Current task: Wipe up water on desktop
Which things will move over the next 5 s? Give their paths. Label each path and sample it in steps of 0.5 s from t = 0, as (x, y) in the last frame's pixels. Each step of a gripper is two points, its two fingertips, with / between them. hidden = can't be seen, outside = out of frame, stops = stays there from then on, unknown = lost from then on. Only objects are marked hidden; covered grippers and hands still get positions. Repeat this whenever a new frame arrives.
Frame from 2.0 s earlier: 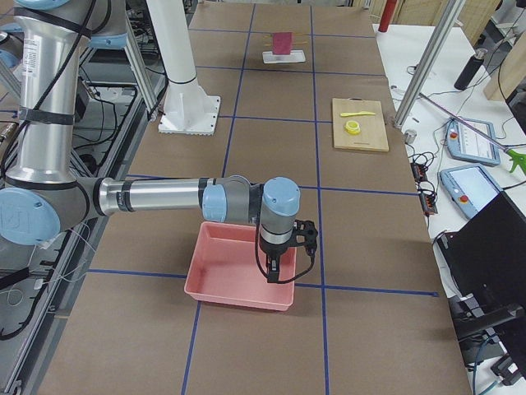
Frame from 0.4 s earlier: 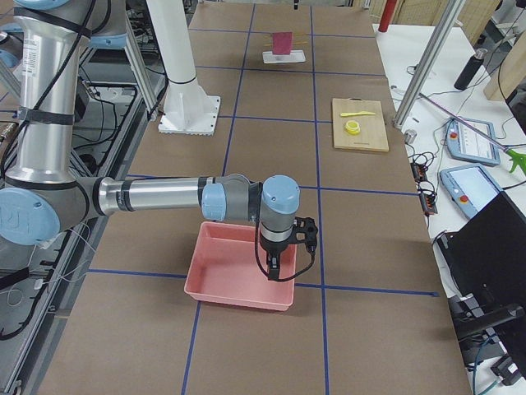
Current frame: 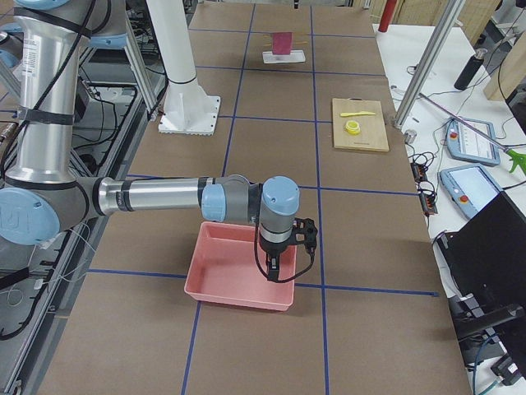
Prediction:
robot's left gripper: (294, 5)/(294, 11) (296, 5)/(295, 10) (296, 5)/(295, 10) (297, 7)/(296, 12) (296, 19)/(297, 23) (290, 28)/(291, 32) (286, 34)/(287, 37) (285, 36)/(286, 38) (286, 36)/(286, 37) (286, 34)/(286, 34) (290, 33)/(290, 33)
robot's right gripper: (270, 248)/(271, 276) (270, 248)/(271, 276) (271, 248)/(272, 276) (271, 247)/(273, 275) (272, 247)/(273, 275) (272, 247)/(273, 275) (273, 246)/(274, 274) (273, 245)/(275, 273) (274, 244)/(275, 272) (274, 244)/(275, 271) (275, 229)/(277, 257)

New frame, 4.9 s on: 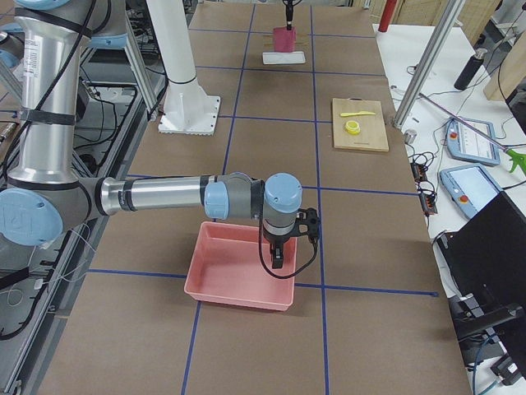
pink cloth: (284, 39) (288, 57) (292, 74) (296, 92) (302, 97) (307, 100) (310, 99) (307, 95) (304, 92) (301, 92) (299, 92)
robot's left gripper: (287, 32)/(287, 32) (295, 43)/(295, 43) (296, 63)/(296, 63) (301, 81)/(301, 81) (304, 89)/(305, 89) (312, 89)/(313, 89) (315, 88)/(316, 88) (311, 81)/(311, 81) (310, 81)/(311, 81) (305, 81)/(306, 81) (300, 82)/(301, 82)
robot's right gripper: (274, 235)/(276, 263) (279, 207)/(286, 234) (278, 174)/(289, 198) (276, 145)/(287, 167) (283, 127)/(293, 146) (282, 103)/(291, 122) (282, 93)/(291, 111) (290, 95)/(301, 111) (286, 94)/(297, 108) stops

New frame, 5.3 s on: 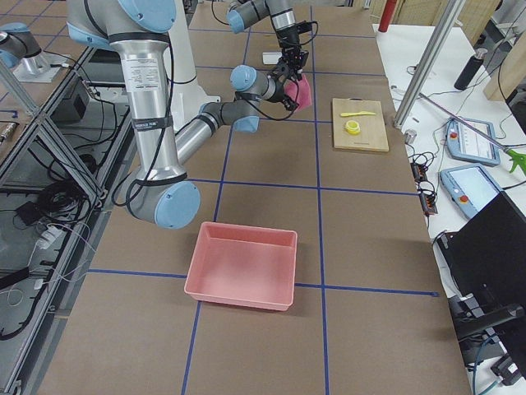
pink cloth: (298, 92) (297, 92) (295, 98) (294, 104) (292, 110) (278, 118) (262, 127) (256, 137) (253, 145) (259, 144) (265, 143)
robot's left gripper: (300, 82)/(300, 81) (300, 81)/(300, 81) (297, 76)/(304, 74) (294, 55)/(311, 48) (296, 46)/(313, 39) (298, 41)/(311, 36) (300, 36)/(306, 37) (296, 31)/(297, 36) (293, 29)/(295, 34) (295, 21)/(295, 27) (297, 14)/(297, 20)
robot's right gripper: (288, 95)/(297, 106) (291, 100)/(292, 102) (292, 101)/(292, 102) (291, 105)/(291, 106) (286, 113)/(286, 114) (267, 121)/(267, 122) (253, 124)/(253, 125) (246, 125)/(245, 126) (245, 146)/(245, 147) (248, 174)/(248, 175) (259, 149)/(259, 150)

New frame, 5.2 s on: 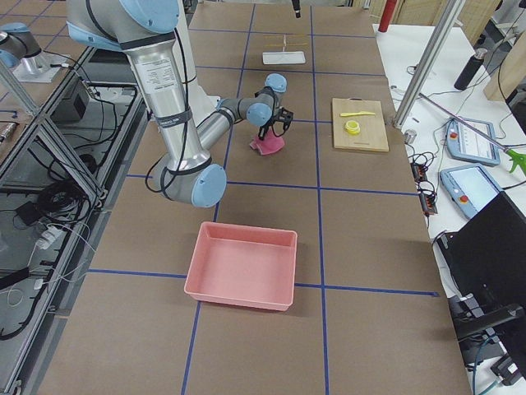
pink cloth: (267, 143) (266, 157) (265, 169) (265, 161) (265, 153) (266, 159) (268, 177) (263, 214) (258, 253) (254, 280) (254, 280)
robot's left gripper: (298, 13)/(298, 20) (298, 12)/(299, 18) (298, 11)/(299, 17) (299, 12)/(299, 18) (299, 11)/(300, 18) (299, 11)/(300, 17) (299, 11)/(300, 18) (299, 11)/(300, 18) (299, 11)/(300, 18) (299, 10)/(299, 17) (299, 2)/(296, 11)
robot's right gripper: (261, 139)/(261, 139) (263, 143)/(263, 143) (258, 167)/(258, 168) (255, 145)/(255, 145) (257, 137)/(256, 138) (257, 165)/(256, 166) (258, 174)/(258, 176) (254, 212)/(253, 213) (243, 250)/(243, 252) (246, 243)/(247, 267) (252, 239)/(254, 266)

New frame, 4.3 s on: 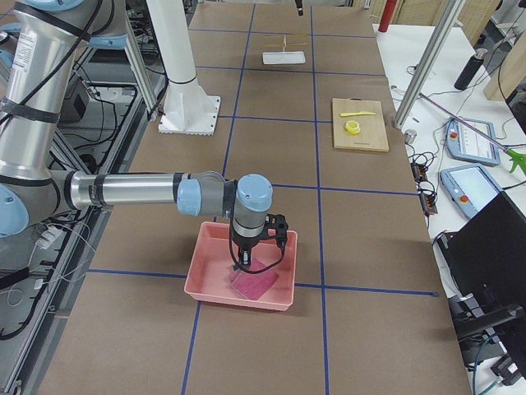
robot's left gripper: (299, 11)/(300, 17) (298, 7)/(296, 15) outside/(290, 5) outside/(278, 2) outside/(277, 1) outside outside outside stops
robot's right gripper: (243, 248)/(243, 265) (251, 239)/(253, 266) (252, 245)/(252, 273) (251, 257)/(250, 286) (252, 259)/(251, 288) (254, 258)/(253, 287) (258, 255)/(257, 284) (266, 258)/(265, 287) (272, 254)/(272, 283) stops

